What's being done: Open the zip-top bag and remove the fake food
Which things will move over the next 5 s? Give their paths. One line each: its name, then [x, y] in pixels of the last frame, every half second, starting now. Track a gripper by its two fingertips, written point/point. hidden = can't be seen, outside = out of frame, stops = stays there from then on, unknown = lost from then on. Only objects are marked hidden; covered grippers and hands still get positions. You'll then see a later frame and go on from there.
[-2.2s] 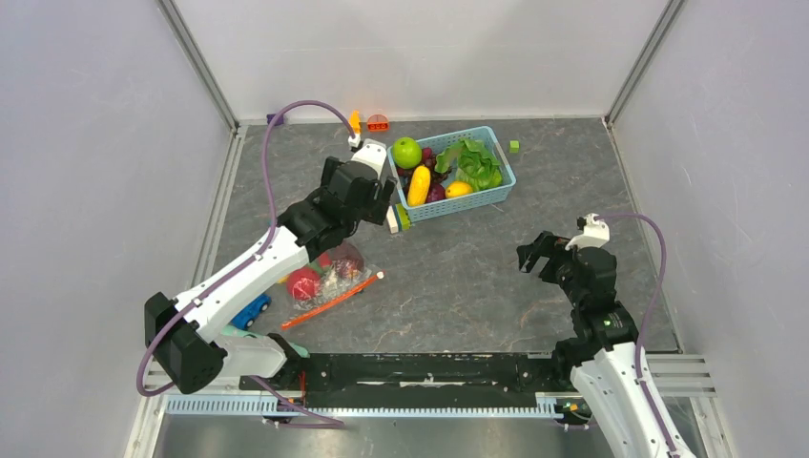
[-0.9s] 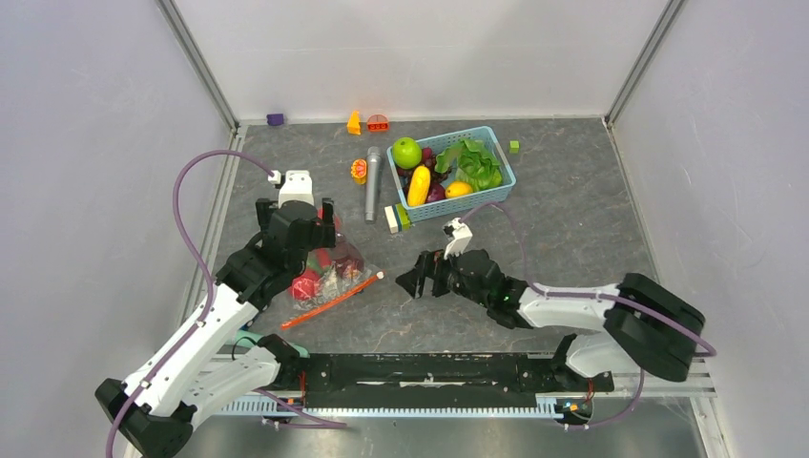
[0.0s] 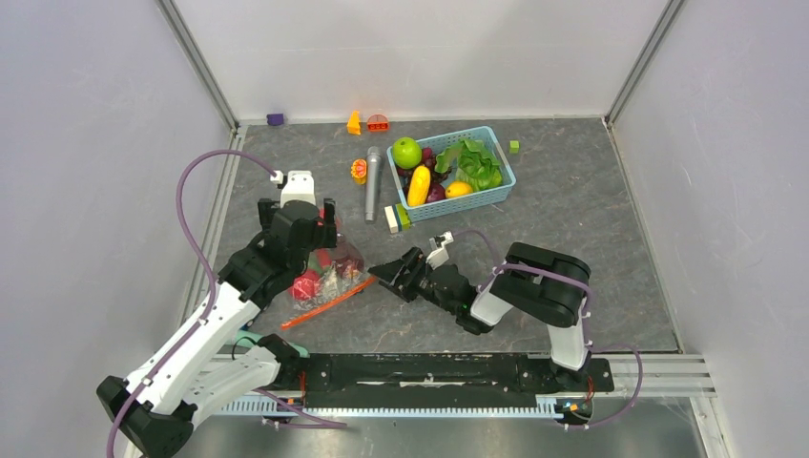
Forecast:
clear zip-top bag of fake food with orange zipper: [326, 280] [326, 280] [327, 276] [327, 272] [336, 262] [388, 219] [440, 280] [445, 279] [433, 282] [419, 282] [415, 278]
robot's left gripper: [285, 222]/[326, 221] [287, 224]/[327, 223] [290, 224]/[330, 224] [290, 225]/[330, 225] [287, 219]/[328, 218] [270, 193]/[314, 193] [317, 193]/[355, 213] [373, 218]/[393, 251] [389, 233]/[399, 270] [396, 217]/[406, 256] [404, 212]/[413, 251]
robot's right gripper: [370, 269]/[380, 278] [373, 269]/[381, 278] [368, 267]/[374, 273] [371, 266]/[373, 267] [361, 236]/[362, 235] [378, 172]/[380, 170] [425, 237]/[426, 234] [431, 263]/[431, 260] [430, 267]/[430, 264] [430, 241]/[430, 238] [435, 238]/[435, 235]

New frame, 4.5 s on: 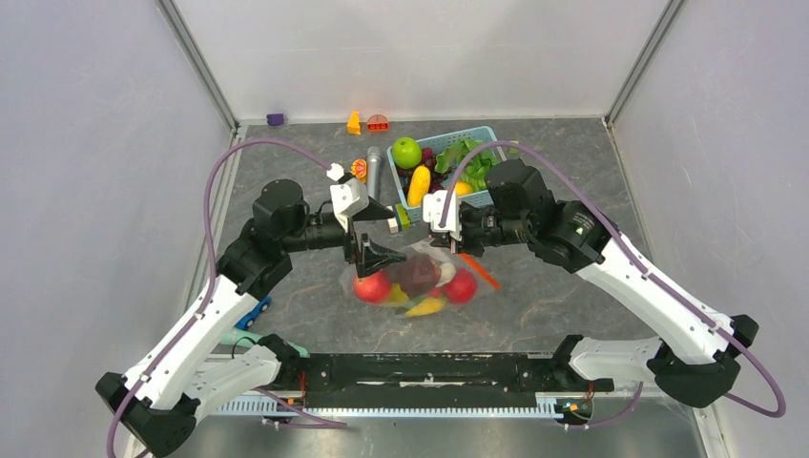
clear zip-top bag of fake food with orange zipper: [417, 280] [415, 278] [414, 277] [413, 275] [410, 268] [404, 266] [404, 272] stops
robot's left gripper: [397, 216]/[406, 255] [404, 212]/[413, 251] [410, 214]/[419, 252] [414, 213]/[428, 246] [421, 225]/[426, 237] [424, 237]/[424, 237] [421, 241]/[421, 241] [421, 242]/[421, 242] [423, 244]/[423, 244] [423, 244]/[423, 244] [421, 236]/[426, 255]

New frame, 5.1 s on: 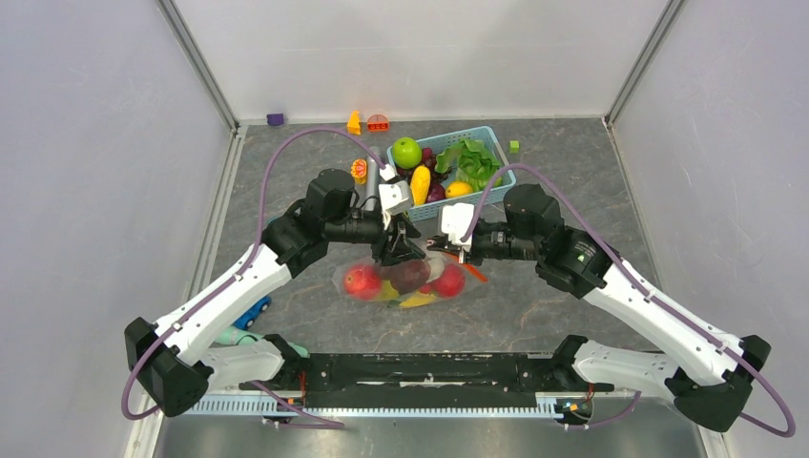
clear zip-top bag of fake food with orange zipper: [404, 277] [405, 276] [405, 276] [406, 276] [413, 273] [422, 274] [429, 275] stops
robot's left gripper: [422, 236]/[426, 255] [426, 242]/[428, 252] [424, 245]/[424, 245] [418, 242]/[418, 242] [411, 235]/[411, 235] [408, 237]/[408, 237] [396, 214]/[396, 214] [401, 209]/[409, 235] [411, 217]/[416, 248] [429, 243]/[429, 252] [430, 250]/[430, 250]
robot's right gripper: [428, 242]/[428, 242] [425, 245]/[425, 245] [425, 242]/[425, 242] [435, 245]/[435, 245] [445, 250]/[445, 250] [450, 254]/[450, 254] [457, 264]/[457, 264] [456, 264]/[456, 264] [453, 266]/[453, 266] [451, 270]/[451, 270] [449, 272]/[451, 267]

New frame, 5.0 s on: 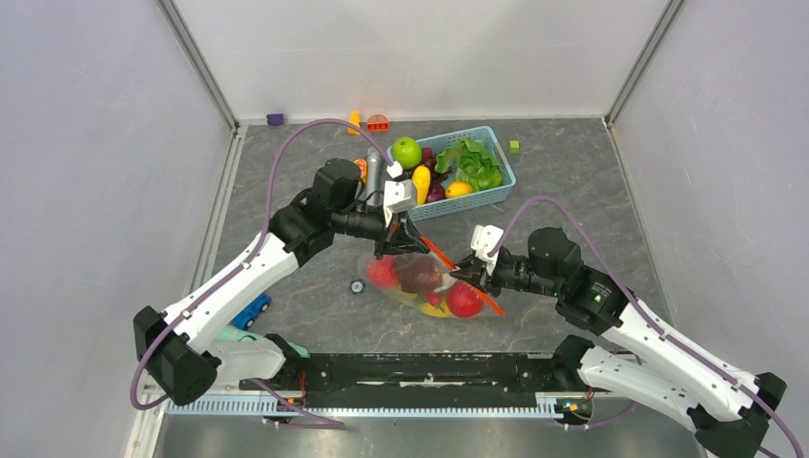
clear zip-top bag of fake food with orange zipper: [427, 280] [428, 280] [430, 280] [432, 281] [435, 282] [433, 280] [427, 276] [419, 271] [411, 267] stops
robot's left gripper: [430, 250]/[430, 250] [431, 250]/[431, 250] [431, 250]/[431, 250] [429, 250]/[429, 250] [428, 249]/[428, 249] [426, 247]/[426, 247] [417, 240]/[417, 240] [410, 233]/[410, 233] [401, 227]/[401, 227] stops
robot's right gripper: [449, 272]/[450, 267] [447, 273]/[451, 261] [451, 273]/[452, 267] [453, 271]/[454, 269] [458, 272]/[459, 270] [457, 274]/[458, 272] [465, 280]/[466, 278] [471, 286]/[471, 285] [471, 291]/[472, 290] stops

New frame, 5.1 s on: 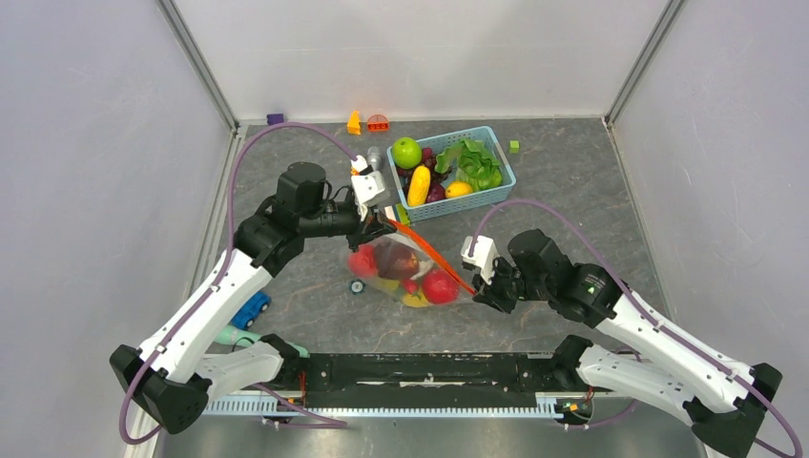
clear zip-top bag of fake food with orange zipper: [406, 266] [402, 261] [407, 262] [414, 267] [417, 268] [422, 269] [427, 269] [442, 269] [459, 273] [441, 267] [438, 267]
robot's left gripper: [397, 227]/[397, 227] [404, 228]/[404, 228] [406, 231]/[406, 231] [411, 239]/[411, 239] [412, 241]/[412, 241] [414, 244]/[414, 244] [420, 240]/[420, 240] [457, 237]/[457, 237] [463, 225]/[466, 237] [419, 190]/[440, 212] [378, 228]/[408, 235]
robot's right gripper: [473, 298]/[474, 294] [454, 280]/[466, 253] [451, 248]/[462, 230] [443, 249]/[451, 230] [444, 262]/[452, 242] [437, 262]/[440, 253] [447, 255]/[447, 255] [457, 253]/[457, 253] [457, 257]/[457, 257] [450, 246]/[450, 246] [446, 243]/[446, 243]

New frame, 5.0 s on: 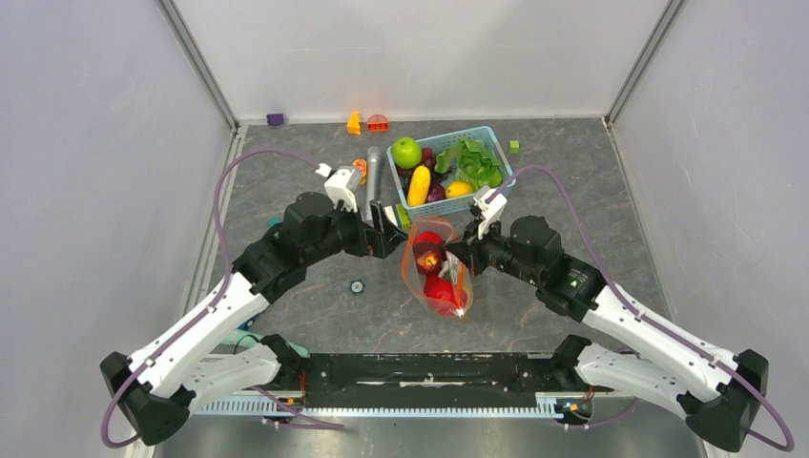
clear zip-top bag of fake food with orange zipper: [437, 267] [437, 267] [437, 267] [437, 267] [437, 267] [434, 267] [409, 264] [390, 264] [402, 280] stops
robot's left gripper: [377, 230]/[407, 236] [370, 246]/[400, 245] [363, 243]/[393, 239] [386, 252]/[416, 254] [389, 260]/[418, 259] [408, 262]/[413, 262] [412, 257]/[412, 257] [382, 236]/[382, 236] [395, 253]/[395, 253] [415, 258]/[415, 258] [417, 257]/[417, 257]
robot's right gripper: [446, 243]/[446, 243] [445, 244]/[445, 244] [446, 243]/[446, 243] [446, 243]/[446, 243] [446, 243]/[446, 243] [446, 243]/[446, 243] [439, 245]/[439, 245] [396, 247]/[396, 247] [441, 268]/[441, 268] [441, 270]/[460, 254] [447, 281]/[472, 256]

